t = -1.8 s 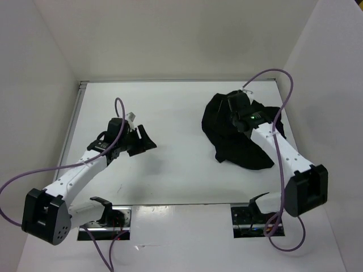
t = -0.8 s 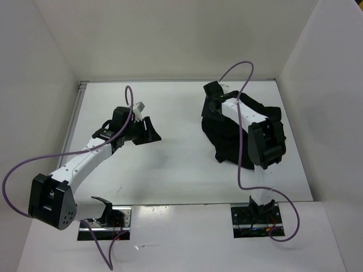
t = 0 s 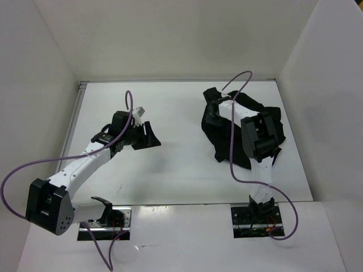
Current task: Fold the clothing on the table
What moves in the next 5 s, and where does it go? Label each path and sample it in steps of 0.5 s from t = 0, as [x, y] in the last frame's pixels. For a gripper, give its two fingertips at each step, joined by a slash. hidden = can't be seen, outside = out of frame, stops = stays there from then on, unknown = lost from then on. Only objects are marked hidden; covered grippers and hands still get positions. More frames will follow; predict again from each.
black pleated skirt: [240, 131] [234, 131] [203, 134] [171, 102] [164, 101] [185, 120] [199, 124] [199, 124] [198, 120] [197, 114] [195, 109]
robot's left gripper: [152, 145]/[160, 143] [151, 144]/[159, 143] [147, 142]/[156, 140] [145, 141]/[154, 139] [145, 144]/[155, 141] [153, 148]/[162, 145] [165, 148]/[171, 147] [177, 154]/[181, 153] [175, 148]/[175, 148] [158, 130]/[158, 130] [138, 99]/[138, 99]
robot's right gripper: [212, 125]/[213, 126] [202, 120]/[202, 120] [188, 109]/[188, 109] [162, 80]/[162, 80] [193, 60]/[193, 60] [234, 135]/[234, 135] [237, 140]/[237, 140] [237, 139]/[237, 139] [241, 138]/[241, 138] [238, 134]/[238, 134] [256, 97]/[256, 97]

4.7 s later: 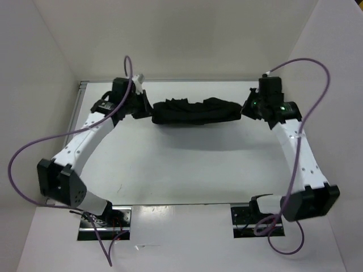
black pleated skirt: [196, 112] [194, 107] [193, 102] [184, 99] [183, 132] [185, 132] [187, 119] [182, 150] [182, 150] stops
robot's left gripper: [155, 113]/[155, 113] [128, 103]/[128, 103] [151, 91]/[151, 91] [146, 106]/[146, 106] [144, 153]/[144, 153] [144, 130]/[144, 130] [142, 130]/[142, 130] [140, 133]/[140, 133] [142, 131]/[142, 131] [141, 136]/[141, 136] [133, 118]/[140, 113]
robot's right gripper: [241, 111]/[241, 111] [256, 99]/[256, 99] [234, 84]/[234, 84] [229, 103]/[229, 103] [218, 163]/[218, 163] [226, 135]/[226, 135] [225, 135]/[225, 135] [226, 144]/[226, 144] [222, 139]/[222, 139] [222, 136]/[222, 136] [223, 113]/[231, 117]

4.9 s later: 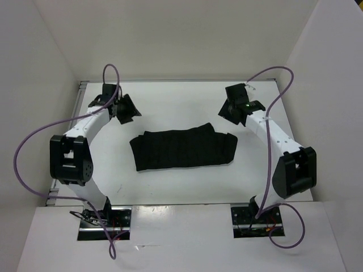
black pleated skirt: [184, 148] [185, 147] [186, 147] [187, 146] [193, 153] [197, 156] [192, 151] [182, 141] [181, 140] [181, 140] [175, 139]
robot's left gripper: [133, 120]/[141, 115] [139, 140]/[144, 138] [140, 140]/[140, 140] [138, 145]/[138, 145] [138, 145]/[138, 145] [166, 125]/[166, 125] [166, 145]/[166, 145] [151, 135]/[151, 135] [149, 128]/[149, 128] [149, 131]/[149, 131] [165, 139]/[165, 139]
robot's right gripper: [223, 114]/[230, 119] [223, 130]/[233, 135] [213, 145]/[221, 148] [219, 141]/[219, 141] [225, 157]/[234, 162] [229, 164]/[232, 166] [222, 169]/[222, 169] [210, 139]/[216, 142] [223, 133]/[239, 141] [217, 137]/[231, 145] [213, 138]/[217, 140]

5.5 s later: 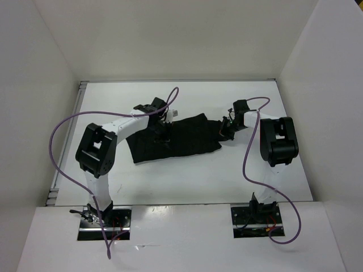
black pleated skirt: [174, 139] [177, 139] [185, 127] [187, 126] [189, 126] [187, 127] [186, 128] [184, 129] [183, 130] [182, 131] [178, 131]
robot's left gripper: [172, 149]/[172, 149] [178, 159]/[178, 159] [191, 148]/[191, 148] [164, 120]/[167, 120] [150, 125]/[151, 125] [161, 131]/[162, 131] [164, 140]/[165, 140] [164, 140]/[165, 140] [152, 115]/[155, 114] [167, 141]/[168, 140] [162, 142]/[167, 140]
robot's right gripper: [213, 140]/[213, 140] [213, 137]/[213, 137] [208, 123]/[208, 123] [209, 125]/[209, 125] [208, 122]/[208, 122] [201, 117]/[201, 117] [179, 121]/[179, 121] [166, 128]/[170, 129] [170, 106]/[177, 108] [187, 114]/[194, 117] [201, 112]/[208, 116]

